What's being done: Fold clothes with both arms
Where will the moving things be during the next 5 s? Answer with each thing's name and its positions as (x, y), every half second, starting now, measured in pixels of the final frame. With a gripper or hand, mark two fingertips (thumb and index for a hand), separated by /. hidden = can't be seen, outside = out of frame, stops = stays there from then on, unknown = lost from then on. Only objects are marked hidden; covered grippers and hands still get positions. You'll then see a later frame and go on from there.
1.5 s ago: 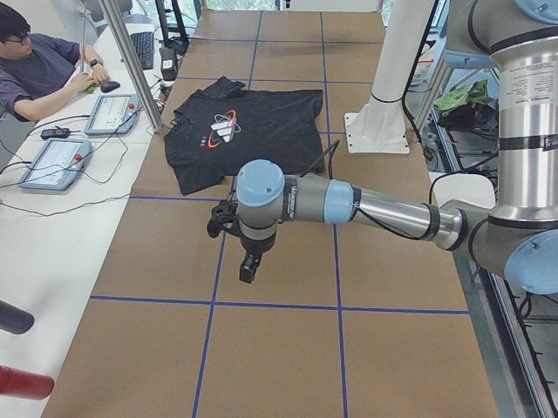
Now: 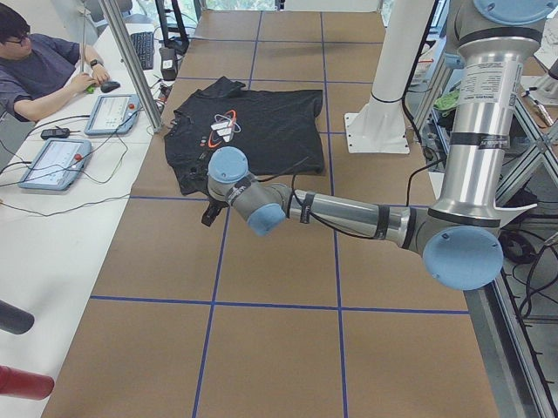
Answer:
robot's left gripper: (197, 214)/(209, 191) (189, 198)/(197, 177) (182, 196)/(189, 177) (173, 200)/(180, 181) (180, 197)/(185, 184) (182, 196)/(186, 186) (183, 189)/(184, 189) (187, 171)/(187, 170) (198, 145)/(198, 145) (204, 133)/(204, 132) (204, 133)/(203, 127)

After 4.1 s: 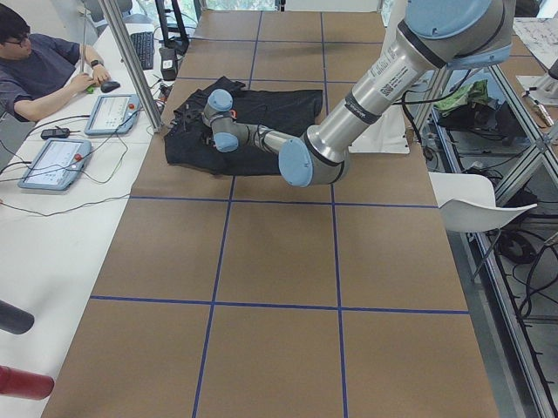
robot's left gripper: (202, 140)/(202, 139) (204, 131)/(204, 131) (205, 132)/(205, 122) (222, 131)/(224, 113) (239, 136)/(243, 116) (250, 142)/(255, 123) (251, 144)/(257, 125) stops
robot's right gripper: (283, 13)/(281, 6) (283, 13)/(281, 6) (282, 14)/(280, 7) (264, 21)/(263, 14) (243, 38)/(244, 31) (226, 60)/(228, 53) (223, 72)/(225, 65) (222, 79)/(224, 73) (222, 81)/(224, 76) stops

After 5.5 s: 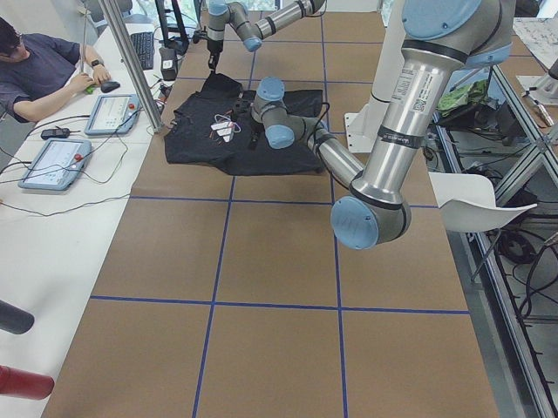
green-handled stick tool: (85, 61) (85, 61) (85, 61) (85, 61) (85, 61) (86, 61) (86, 66) (85, 72) (83, 74) (77, 62) (73, 53)
human hand (person's right) on the left: (90, 77)/(95, 82) (90, 77)/(95, 82) (90, 77)/(95, 82) (90, 77)/(95, 82) (90, 76)/(96, 81) (91, 75)/(97, 80) (89, 72)/(94, 77) (86, 70)/(91, 75) (79, 65)/(85, 69) (62, 50)/(67, 51) (51, 40)/(56, 38)
human hand (person's left, with wristwatch) on the right: (95, 79)/(99, 84) (95, 79)/(99, 84) (95, 79)/(99, 84) (95, 79)/(99, 84) (95, 79)/(99, 84) (96, 79)/(100, 84) (79, 64)/(81, 66) (56, 45)/(55, 42) (42, 32)/(41, 28) (56, 40)/(60, 41) (66, 44)/(73, 48)
robot's left gripper: (251, 148)/(256, 129) (251, 148)/(256, 129) (251, 149)/(256, 130) (250, 149)/(256, 130) (250, 149)/(256, 130) (256, 149)/(262, 130) (271, 152)/(275, 133) (293, 159)/(295, 140) (312, 167)/(314, 149) (318, 171)/(321, 152) (320, 172)/(323, 153)
robot's right gripper: (214, 76)/(214, 76) (210, 87)/(210, 86) (208, 97)/(208, 97) (209, 106)/(209, 106) (207, 110)/(210, 105) (219, 104)/(226, 95) (252, 90)/(257, 82) (287, 80)/(290, 71) (299, 80)/(302, 72) stops

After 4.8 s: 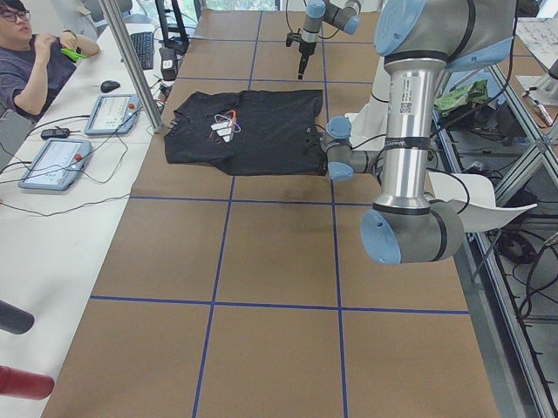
green-handled stick tool: (72, 54) (73, 49) (74, 45) (74, 40) (73, 38) (72, 37) (71, 36) (68, 33) (63, 30) (60, 28) (58, 26)
human hand (person's left, with wristwatch) on the right: (66, 45)/(73, 50) (66, 42)/(73, 45) (65, 38)/(73, 41) (65, 35)/(72, 37) (64, 33)/(72, 34) (63, 32)/(71, 34) (62, 32)/(70, 33) (60, 30)/(67, 32) (56, 28)/(64, 29) stops
robot's left gripper: (320, 172)/(323, 153) (320, 173)/(323, 154) (319, 173)/(322, 154) (317, 173)/(320, 155) (317, 171)/(320, 157) (318, 169)/(320, 157) (321, 166)/(321, 163) (322, 166)/(322, 164) (323, 166)/(323, 165) (324, 164)/(324, 163) (324, 161)/(324, 161)
robot's right gripper: (300, 80)/(303, 71) (300, 80)/(303, 71) (300, 80)/(303, 71) (300, 80)/(303, 71) (300, 80)/(303, 71) (300, 80)/(303, 71) (300, 80)/(303, 71) (300, 80)/(303, 71) (300, 80)/(303, 72) (303, 83)/(306, 74) (310, 88)/(313, 79)

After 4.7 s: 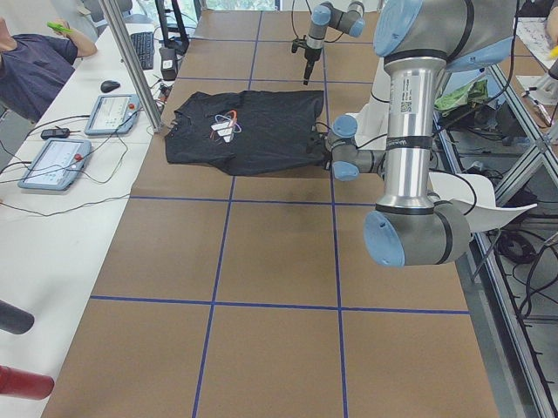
black printed T-shirt: (247, 132) (247, 132) (247, 132) (247, 132) (247, 132) (248, 132) (249, 132) (255, 131) (271, 130) (279, 130) (274, 132)
robot's left gripper: (324, 163)/(324, 162) (324, 160)/(324, 160) (324, 159)/(324, 158) (324, 159)/(324, 158) (324, 159)/(324, 158) (324, 159)/(324, 158) (324, 158)/(324, 158) (331, 158)/(331, 158) (353, 151)/(353, 151) (364, 145)/(364, 144) (336, 142)/(336, 142)
robot's right gripper: (306, 85)/(308, 76) (314, 90)/(317, 82) (321, 94)/(323, 88) (322, 94)/(323, 91) (321, 94)/(323, 91) (322, 94)/(322, 92) (322, 92)/(323, 92) (331, 87)/(331, 86) (351, 77)/(351, 76) (355, 67)/(355, 67) (331, 60)/(332, 60)

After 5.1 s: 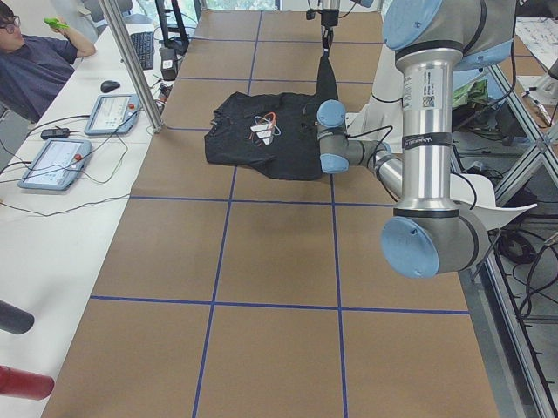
black printed T-shirt: (273, 132) (266, 132) (260, 132) (257, 131) (255, 130) (252, 130) (251, 131) stops
robot's left gripper: (327, 143)/(327, 142) (303, 136)/(303, 136) (275, 129)/(275, 128) (250, 135)/(250, 134) (236, 141)/(236, 140) (224, 147)/(224, 146) (216, 157)/(216, 156) (211, 161)/(211, 160) (213, 161)/(217, 149) (236, 170)/(244, 151) (261, 176)/(269, 157)
robot's right gripper: (327, 58)/(327, 58) (313, 59)/(314, 59) (297, 65)/(297, 65) (276, 68)/(277, 67) (260, 69)/(260, 69) (247, 70)/(247, 70) (239, 76)/(240, 76) (239, 79)/(239, 79) (233, 79)/(238, 74) (240, 74)/(246, 66) (250, 73)/(255, 65)

